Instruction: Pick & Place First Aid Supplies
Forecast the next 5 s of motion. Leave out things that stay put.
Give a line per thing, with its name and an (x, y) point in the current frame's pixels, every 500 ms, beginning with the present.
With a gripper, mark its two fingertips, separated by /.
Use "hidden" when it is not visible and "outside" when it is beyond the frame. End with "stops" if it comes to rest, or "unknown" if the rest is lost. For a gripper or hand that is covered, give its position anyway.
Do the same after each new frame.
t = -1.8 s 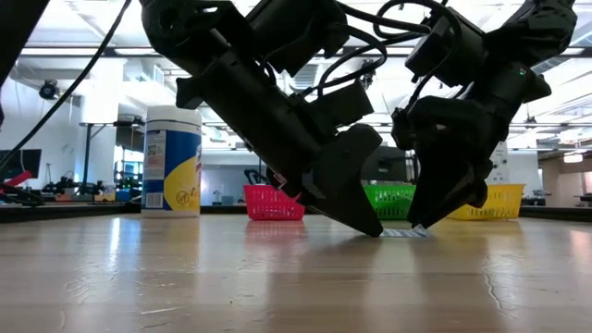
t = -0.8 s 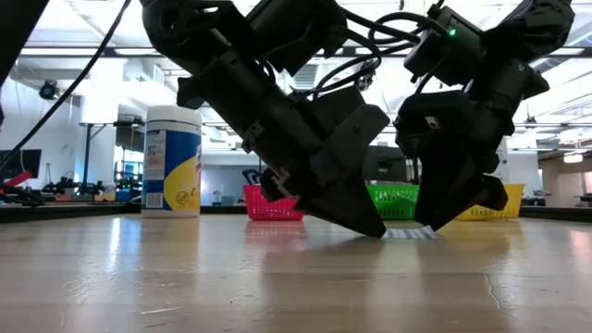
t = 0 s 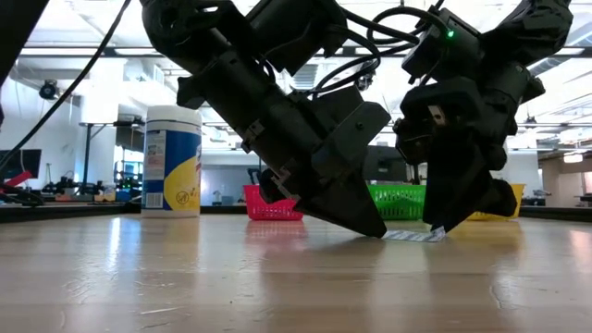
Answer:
striped white packet: (413, 235) (413, 235) (419, 233) (423, 233) (423, 235) (426, 234) (437, 208) (443, 170) (435, 142) (401, 133) (345, 132)
robot's left gripper: (363, 231)/(374, 230) (365, 231)/(376, 229) (371, 236)/(382, 234) (372, 242)/(382, 240) (375, 240)/(385, 238) (367, 217)/(377, 215) (362, 210)/(370, 209) (364, 206)/(372, 205) (345, 191)/(352, 189) (282, 146)/(286, 142) (254, 126)/(258, 121)
robot's right gripper: (441, 234)/(448, 243) (446, 237)/(453, 245) (439, 248)/(446, 255) (444, 253)/(448, 257) (445, 256)/(446, 256) (440, 236)/(440, 236) (446, 203)/(446, 203) (456, 151)/(456, 151) (454, 129)/(454, 129) (422, 114)/(422, 114) (362, 121)/(362, 121)

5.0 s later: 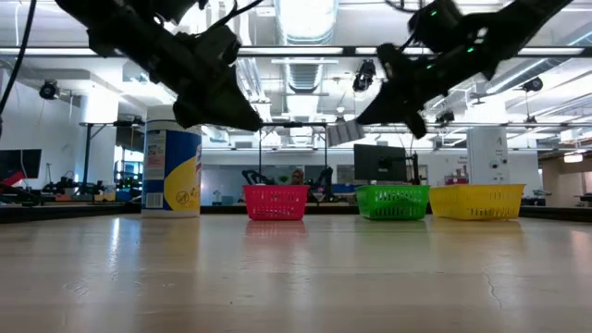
striped white packet: (345, 132) (290, 152) (278, 170) hidden hidden hidden hidden hidden hidden hidden hidden
robot's left gripper: (254, 126)/(258, 121) (246, 140)/(250, 135) (245, 141)/(249, 136) (246, 140)/(250, 135) (246, 139)/(250, 134) (244, 140)/(249, 135) (244, 140)/(249, 135) (242, 144)/(246, 139) stops
robot's right gripper: (362, 121)/(362, 121) (306, 140)/(306, 140) (288, 157)/(288, 157) (293, 151)/(298, 156) (344, 114)/(346, 120) (455, 90)/(451, 99) outside outside outside outside outside

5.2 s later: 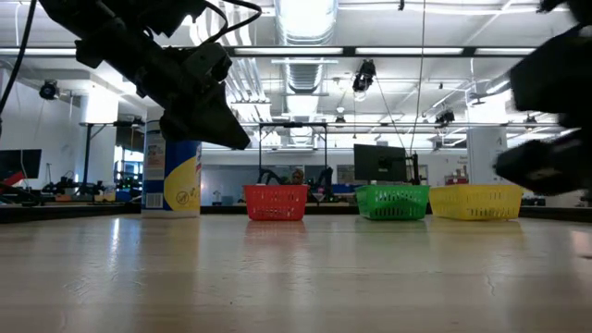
flat beige packet: hidden (514, 240) (500, 236) (491, 234) (491, 234) (493, 234) (499, 233) (505, 232) (443, 159) (404, 149) hidden
robot's right gripper: outside (530, 262)/(520, 261) (484, 241)/(478, 239) (474, 180)/(467, 181) (503, 221)/(490, 221) (505, 231)/(490, 229) (509, 249)/(499, 246) (509, 240)/(509, 240) (451, 169)/(451, 169) (398, 145)/(398, 145) (387, 175)/(387, 175)

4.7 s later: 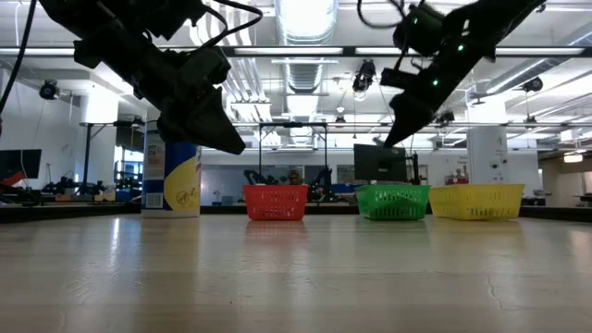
robot's left gripper: (237, 150)/(241, 145) (237, 150)/(240, 146) (237, 150)/(240, 146) (236, 113)/(235, 108) (204, 83)/(198, 75) (165, 76)/(157, 67) (158, 87)/(151, 81) (144, 84)/(137, 78) (141, 97)/(134, 91) stops
robot's right gripper: (387, 146)/(387, 146) (389, 189)/(389, 189) (386, 176)/(389, 176) (393, 140)/(394, 142) (411, 85)/(409, 89) (440, 50)/(438, 54) (469, 32)/(467, 35) (465, 61)/(463, 64) (458, 92)/(456, 95) (455, 99)/(453, 101) (455, 99)/(453, 101)

